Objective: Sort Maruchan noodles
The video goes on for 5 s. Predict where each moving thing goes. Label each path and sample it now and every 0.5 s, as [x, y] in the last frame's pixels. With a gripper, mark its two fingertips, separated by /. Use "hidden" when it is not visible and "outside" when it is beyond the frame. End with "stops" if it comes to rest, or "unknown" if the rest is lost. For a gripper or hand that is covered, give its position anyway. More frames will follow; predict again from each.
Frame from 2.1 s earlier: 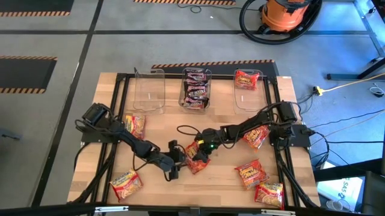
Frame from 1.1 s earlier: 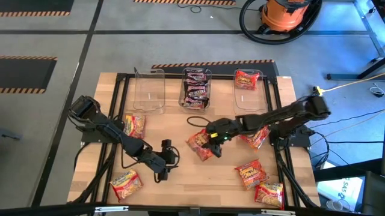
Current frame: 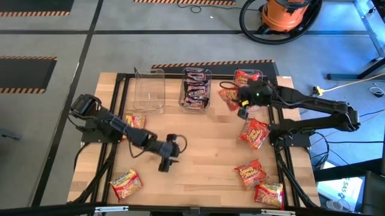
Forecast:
red-orange ramen packet: [233, 97] [242, 77] [250, 80] [248, 82] [248, 86] stops
robot's left gripper: [181, 153]/[179, 162] [184, 143]/[182, 151] [184, 146]/[181, 154] [185, 146]/[183, 154] [185, 146]/[183, 154] [185, 149]/[182, 157] [184, 151]/[181, 158] stops
robot's right gripper: [232, 100]/[234, 96] [243, 80]/[244, 76] [251, 88]/[252, 85] [248, 90]/[248, 86] [246, 91]/[246, 88] [247, 90]/[247, 83] [246, 88]/[247, 80] [247, 89]/[248, 79] [247, 88]/[249, 78] [249, 109]/[254, 99] [257, 132]/[261, 122]

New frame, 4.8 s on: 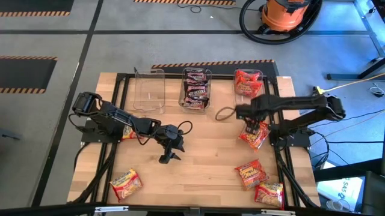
red-orange ramen packet: [254, 133] [252, 133] [247, 135] [230, 144] [215, 151] [213, 151] [209, 150] [206, 150] [204, 151] [201, 152] [200, 151]
yellow and red ramen packet: [255, 137] [253, 137] [251, 138] [247, 137] stops
robot's left gripper: [184, 152]/[181, 160] [184, 154]/[180, 161] [185, 157]/[181, 165] [185, 155]/[182, 163] [185, 156]/[182, 164] [196, 153]/[194, 161] [201, 147]/[201, 154] [193, 133]/[194, 141] [195, 145]/[195, 153] [191, 143]/[191, 151] [191, 147]/[191, 156]
robot's right gripper: [253, 124]/[258, 114] [246, 139]/[249, 129] [235, 144]/[237, 134] [255, 138]/[259, 128] [223, 149]/[222, 139] [220, 148]/[222, 140] [216, 149]/[218, 141] [213, 154]/[214, 146] [210, 149]/[212, 141] [213, 151]/[215, 144] [213, 165]/[215, 159]

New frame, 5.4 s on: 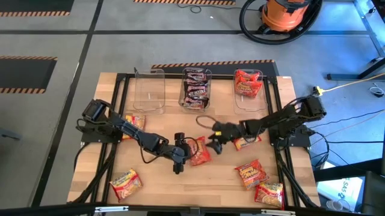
red-orange ramen packet: [199, 151] [199, 151] [199, 151] [199, 151] [199, 151] [199, 151] [200, 150] [208, 143] [222, 125] [243, 98] [249, 89]
robot's right gripper: [205, 146]/[208, 140] [209, 150]/[211, 144] [205, 151]/[208, 147] [198, 152]/[201, 149] [197, 155]/[200, 151] [194, 153]/[197, 149] [195, 151]/[196, 149] [199, 150]/[200, 147] [221, 129]/[222, 124] [242, 103]/[245, 98] [249, 91]/[251, 86]

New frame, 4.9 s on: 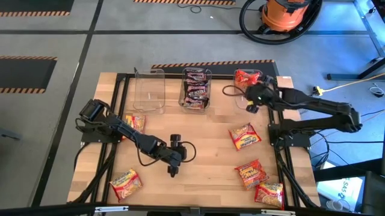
robot's left gripper: [186, 150]/[185, 159] [185, 156]/[183, 164] [185, 157]/[183, 165] [185, 157]/[183, 165] [185, 158]/[183, 166] stops
robot's right gripper: [249, 91]/[251, 86] [248, 94]/[249, 90] [245, 99]/[246, 95] [244, 98]/[246, 91] [246, 95]/[247, 90] [246, 95]/[247, 90] [245, 95]/[248, 87] [247, 93]/[250, 85] [249, 96]/[252, 89] [247, 100]/[251, 92] [241, 137]/[243, 129]

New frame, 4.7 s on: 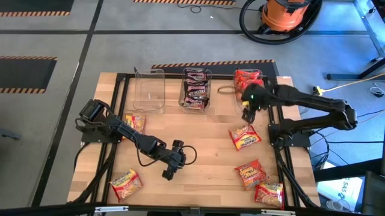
red-orange ramen packet: [252, 174] [252, 174] [252, 174] [238, 166] [224, 158] [210, 151] [208, 150] [206, 148] [204, 148] stops
robot's left gripper: [185, 159]/[182, 168] [184, 160]/[182, 168] [185, 160]/[182, 168] [185, 161]/[183, 169] [190, 160]/[188, 169] [196, 153]/[195, 162] [197, 147]/[198, 155] [194, 146]/[195, 155] [196, 147]/[196, 155] stops
robot's right gripper: [242, 111]/[246, 103] [244, 147]/[246, 139] [249, 174]/[252, 166] [243, 186]/[245, 179] [219, 169]/[221, 162] [205, 146]/[208, 139] [215, 145]/[218, 137] [218, 149]/[221, 142] [211, 152]/[214, 145] [206, 151]/[209, 144] [200, 152]/[204, 145]

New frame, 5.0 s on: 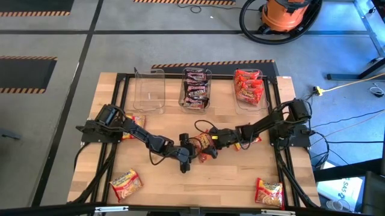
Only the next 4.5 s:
red-orange ramen packet: [203, 146] [203, 147] [214, 135] [229, 120] [248, 100] [252, 96] stops
robot's left gripper: [196, 148]/[197, 156] [196, 149]/[196, 157] [187, 154]/[186, 162] stops
robot's right gripper: [200, 152]/[204, 145] [200, 150]/[202, 146] [207, 145]/[208, 142] [227, 123]/[229, 119] [248, 100]/[251, 96] [250, 96]/[252, 91] [250, 101]/[252, 97] [246, 105]/[248, 101] [247, 105]/[249, 100] [249, 103]/[251, 97]

